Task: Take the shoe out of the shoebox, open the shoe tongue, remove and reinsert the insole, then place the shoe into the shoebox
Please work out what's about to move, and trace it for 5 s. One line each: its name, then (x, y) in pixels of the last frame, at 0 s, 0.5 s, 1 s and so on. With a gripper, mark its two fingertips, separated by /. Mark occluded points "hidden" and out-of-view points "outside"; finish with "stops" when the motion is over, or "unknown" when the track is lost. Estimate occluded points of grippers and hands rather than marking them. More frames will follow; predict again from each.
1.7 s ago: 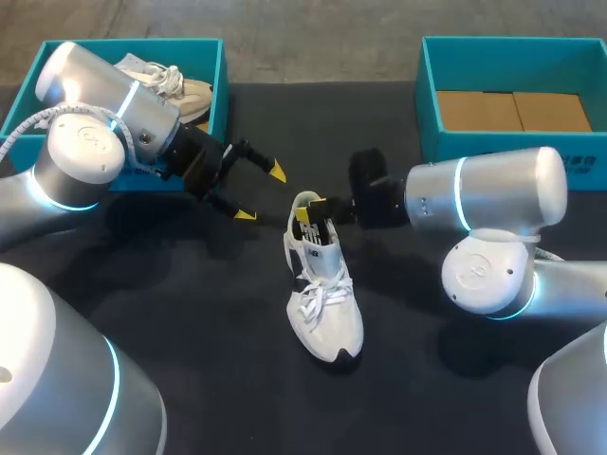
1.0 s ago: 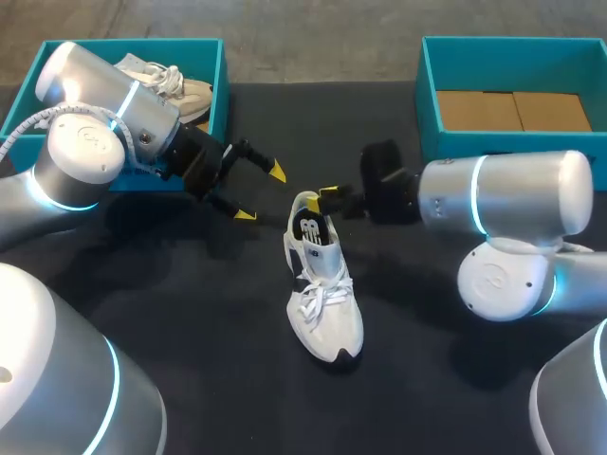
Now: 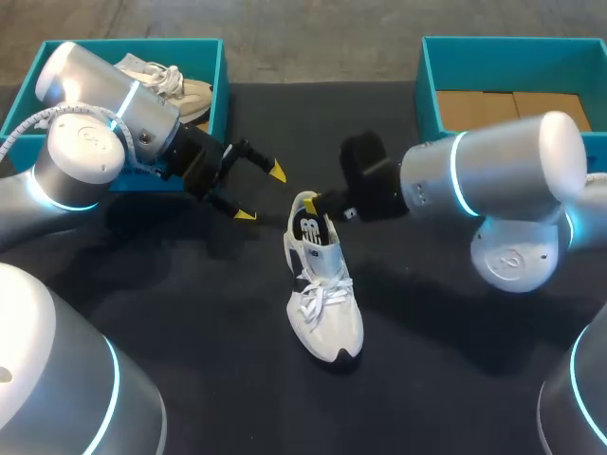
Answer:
robot's left gripper: (283, 180)/(257, 213) (282, 172)/(256, 208) (260, 165)/(233, 203) (250, 157)/(222, 195) (234, 150)/(207, 189) (227, 147)/(200, 187) (226, 148)/(198, 187) stops
robot's right gripper: (306, 205)/(306, 205) (307, 210)/(307, 210) (299, 209)/(299, 209) (305, 211)/(305, 211) (303, 205)/(303, 205) (305, 210)/(305, 210) (307, 215)/(307, 215) (309, 224)/(309, 224) (302, 221)/(302, 221) (299, 214)/(312, 211) (298, 216)/(306, 214)

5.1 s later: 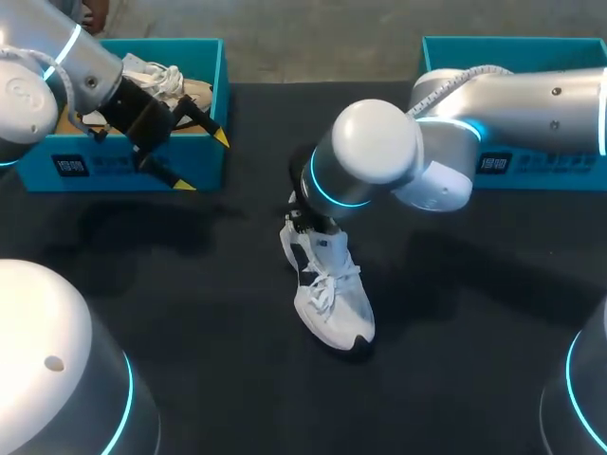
robot's right gripper: (300, 216)/(304, 215) (301, 213)/(303, 213) (303, 210)/(303, 210) (300, 219)/(300, 219) (301, 226)/(301, 226) (298, 214)/(298, 214) (297, 214)/(297, 214) (291, 224)/(291, 224) (291, 229)/(291, 229) (300, 225)/(300, 225) (307, 228)/(307, 228)

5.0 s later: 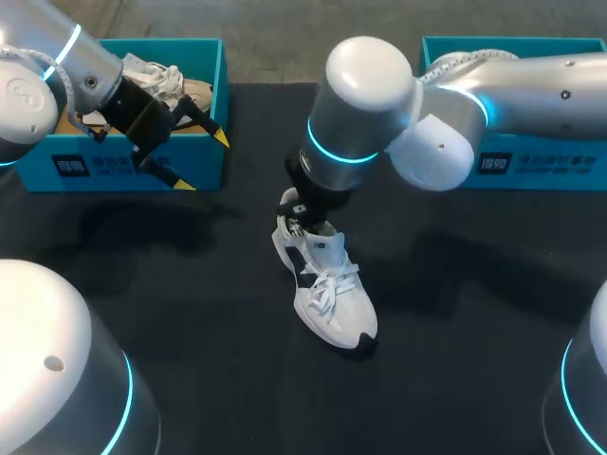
robot's right gripper: (307, 228)/(307, 228) (308, 234)/(310, 233) (300, 242)/(324, 234) (291, 249)/(336, 235) (297, 255)/(341, 242) (299, 261)/(342, 249) (303, 259)/(344, 247) (315, 254)/(337, 247) (316, 247)/(332, 242) (317, 241)/(330, 237) (315, 236)/(330, 230)

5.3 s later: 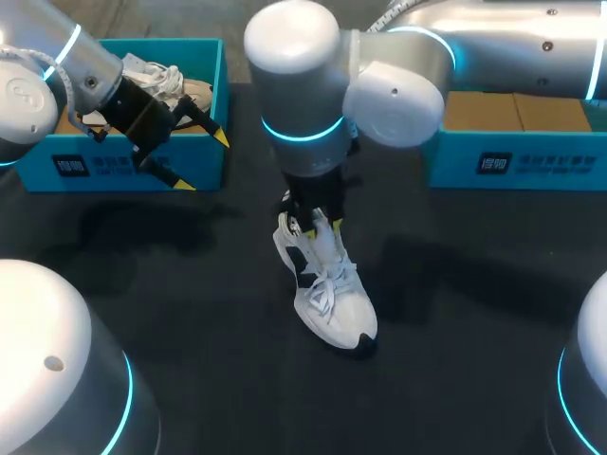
robot's left gripper: (225, 146)/(195, 185) (225, 146)/(195, 185) (225, 146)/(195, 185) (225, 146)/(195, 185) (225, 146)/(195, 185) (225, 146)/(195, 185) (225, 146)/(195, 185) (224, 148)/(194, 186) (206, 144)/(177, 183) stops
robot's right gripper: (315, 233)/(331, 227) (315, 239)/(330, 233) (320, 235)/(331, 231) (317, 228)/(329, 224) (305, 207)/(318, 199) (297, 201)/(307, 185) (294, 211)/(309, 168) (290, 212)/(293, 167) (295, 208)/(279, 164) (299, 205)/(281, 162) (301, 202)/(280, 163)

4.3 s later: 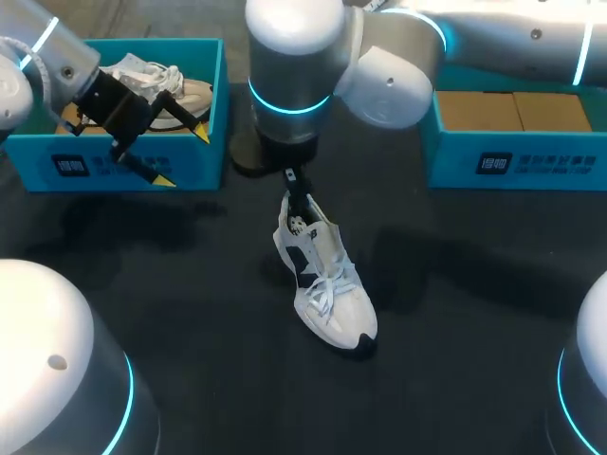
white sneaker: (323, 274) (323, 274) (323, 274) (323, 274) (325, 271) (326, 267) (331, 257) (342, 235) (354, 213) (377, 195) (402, 179)
robot's right gripper: (295, 204)/(279, 161) (300, 202)/(279, 163) (304, 203)/(283, 167) (305, 208)/(284, 173) (302, 214)/(282, 180) (297, 208)/(287, 193) (296, 200)/(292, 193) (309, 174)/(306, 167) (326, 140)/(323, 132) (353, 108)/(349, 101) (374, 97)/(370, 89)

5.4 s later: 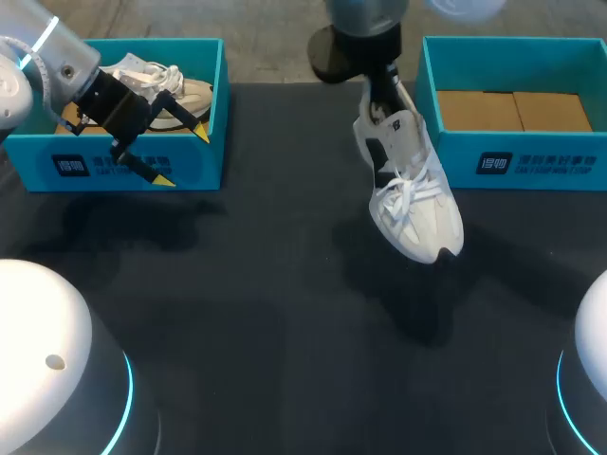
white sneaker: (407, 173) (469, 134) (503, 105) (512, 93) (537, 69) (557, 52) (548, 47) (538, 47) (519, 37) (518, 33) (521, 23)
robot's right gripper: (381, 93)/(377, 85) (433, 58)/(429, 50) (472, 30)/(467, 22) (470, 26)/(466, 19) (503, 1)/outside outside outside (582, 0)/outside (584, 0)/outside (598, 12)/outside outside

